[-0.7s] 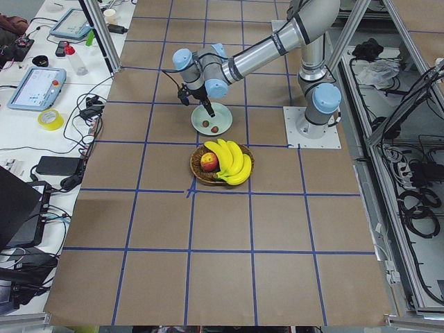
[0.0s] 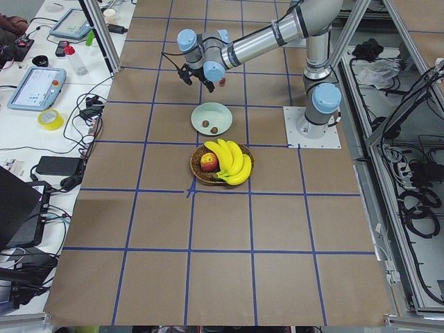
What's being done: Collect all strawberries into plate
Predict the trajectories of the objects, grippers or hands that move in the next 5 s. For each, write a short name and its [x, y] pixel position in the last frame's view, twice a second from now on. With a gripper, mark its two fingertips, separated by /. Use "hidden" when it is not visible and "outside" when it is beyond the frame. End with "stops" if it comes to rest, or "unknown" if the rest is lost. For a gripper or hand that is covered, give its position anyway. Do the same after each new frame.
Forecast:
red strawberry: [222, 82] hidden hidden hidden hidden hidden hidden [209, 93] [211, 104] [208, 109] [206, 113]
robot's left gripper: [211, 92]/[202, 82] [215, 80]/[203, 71] [223, 83]/[211, 76] [225, 84]/[214, 77] [224, 83]/[218, 79] [221, 81]/[217, 78] [209, 81]/[206, 78] [210, 99]/[208, 95] [210, 107]/[208, 103] [207, 110]/[204, 98] [201, 97]/[198, 84]

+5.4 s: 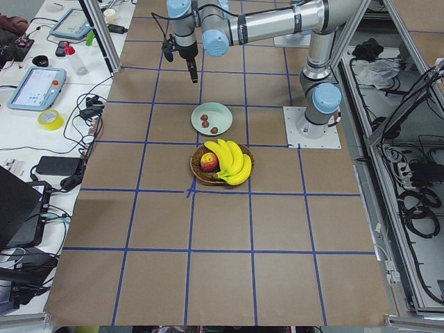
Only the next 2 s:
robot's left gripper: [196, 83]/[192, 69] [191, 59]/[187, 44] [196, 49]/[194, 33] [202, 49]/[203, 35] [203, 50]/[204, 36]

